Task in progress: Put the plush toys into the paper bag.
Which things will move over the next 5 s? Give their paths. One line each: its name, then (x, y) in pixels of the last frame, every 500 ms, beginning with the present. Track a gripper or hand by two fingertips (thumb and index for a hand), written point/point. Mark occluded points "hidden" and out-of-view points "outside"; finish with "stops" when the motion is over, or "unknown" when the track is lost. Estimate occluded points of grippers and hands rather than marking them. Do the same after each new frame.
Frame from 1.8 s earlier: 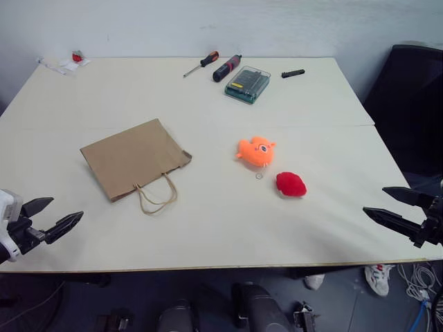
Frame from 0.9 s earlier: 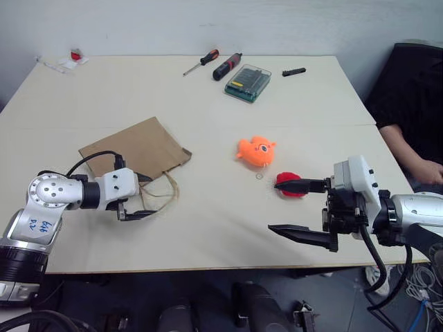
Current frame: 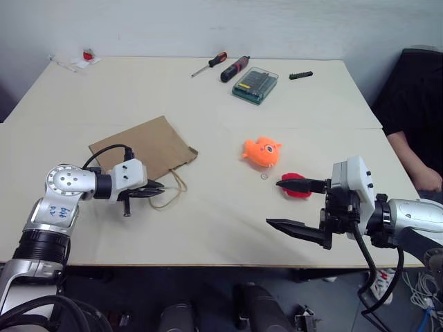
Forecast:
brown paper bag: (143, 156) (159, 166) (175, 177) (186, 182) (186, 179) (183, 180) (181, 181) (180, 179) (180, 178) (174, 186) (175, 193)
orange plush fish: (262, 152) (260, 152) (256, 151) (254, 151) (254, 151) (254, 151) (253, 148) (254, 137) (224, 156) (195, 180) (194, 185)
red plush toy: (296, 186) (294, 185) (291, 183) (289, 183) stops
left gripper: (164, 186)/(165, 191) (177, 166)/(177, 168) (184, 146)/(184, 149) (181, 127)/(181, 130) (181, 130)/(181, 133) (188, 139)/(188, 142) (190, 140)/(190, 143) (191, 140)/(191, 143) (195, 138)/(195, 140) (205, 139)/(205, 142) (202, 142)/(202, 145)
right gripper: (276, 183)/(266, 221) (249, 185)/(242, 210) (216, 188)/(213, 199) (198, 190)/(198, 192) (221, 183)/(221, 185) (274, 163)/(261, 175) (274, 147)/(260, 163) (261, 140)/(253, 149) (232, 160)/(227, 166) (199, 177)/(197, 183) (224, 167)/(216, 184)
person's hand: (442, 182)/(438, 192) (437, 183)/(433, 193) (432, 184)/(428, 193) (430, 185)/(425, 195) (429, 186)/(425, 196) (426, 184)/(423, 193) (424, 182)/(420, 191) (423, 181)/(419, 189) (423, 177)/(418, 185) (420, 171)/(415, 180) (420, 169)/(415, 178)

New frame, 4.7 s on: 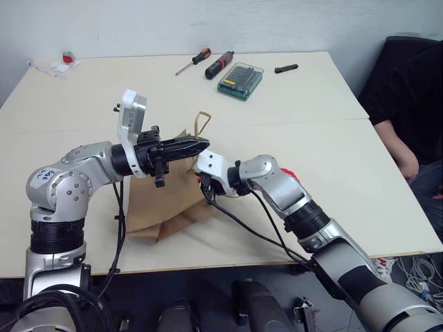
brown paper bag: (170, 191) (179, 194) (175, 198) (174, 200) (172, 201) (165, 209) (170, 215) (168, 220) (176, 216) (176, 216) (194, 193)
orange plush fish: (190, 185) (197, 186) (192, 192) (191, 194) (188, 195) (180, 201) (180, 207) (177, 211) (186, 207) (186, 207) (201, 188)
red plush toy: (287, 181) (287, 181) (287, 181) (286, 181) (261, 161) (197, 185) hidden hidden (194, 185) (194, 185) (209, 166)
left gripper: (209, 141)/(209, 144) (198, 143)/(198, 146) (191, 148)/(191, 151) (190, 154)/(190, 156) (192, 156)/(192, 158) (197, 144)/(197, 147) (200, 147)/(200, 150) (204, 151)/(204, 154) (192, 157)/(192, 160) (190, 157)/(190, 160) (196, 141)/(196, 144)
right gripper: (192, 178)/(190, 184) (245, 159)/(234, 184) (301, 168)/(280, 189) (293, 172)/(280, 182) (263, 155)/(255, 160) (194, 176)/(192, 182) (182, 181)/(180, 185) (181, 176)/(178, 187) (230, 161)/(216, 183) (233, 168)/(217, 179) (249, 146)/(238, 152)
person's hand: (418, 169)/(413, 178) (422, 169)/(416, 178) (422, 169)/(417, 178) (423, 169)/(417, 179) (417, 165)/(412, 175) (442, 175)/(439, 196) (442, 176)/(433, 196) (441, 175)/(429, 194) (442, 176)/(431, 195) (441, 176)/(431, 194) outside

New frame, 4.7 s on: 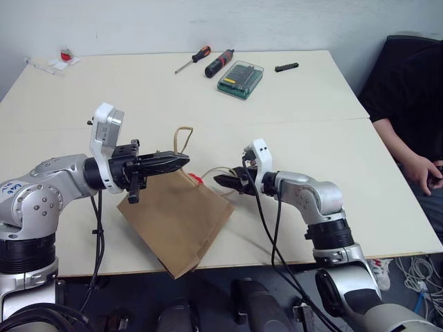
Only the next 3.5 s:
brown paper bag: (176, 216) (207, 178) (237, 139) (231, 142) (231, 142) (236, 141) (243, 140) (264, 152)
orange plush fish: (186, 207) (211, 176) (237, 145) (233, 145) (233, 146) (236, 145) (239, 144) (251, 154)
red plush toy: (194, 185) (219, 153) (244, 122) (236, 126) (236, 126) hidden hidden hidden
left gripper: (190, 157)/(190, 160) (200, 131)/(200, 133) (210, 104)/(210, 107) (200, 110)/(204, 116) (190, 139)/(203, 159) (202, 146)/(212, 163) (218, 146)/(223, 155) (237, 150)/(237, 152)
right gripper: (227, 171)/(213, 178) (263, 129)/(254, 134) (300, 87)/(296, 91) (289, 93)/(276, 100) (302, 128)/(287, 137) (293, 150)/(283, 157) (280, 165)/(274, 171) (296, 188)/(291, 198)
person's hand: (441, 176)/(430, 195) outside outside outside (442, 176)/(434, 190) (442, 180)/(436, 195) (442, 185)/(439, 201) (442, 190)/(442, 205)

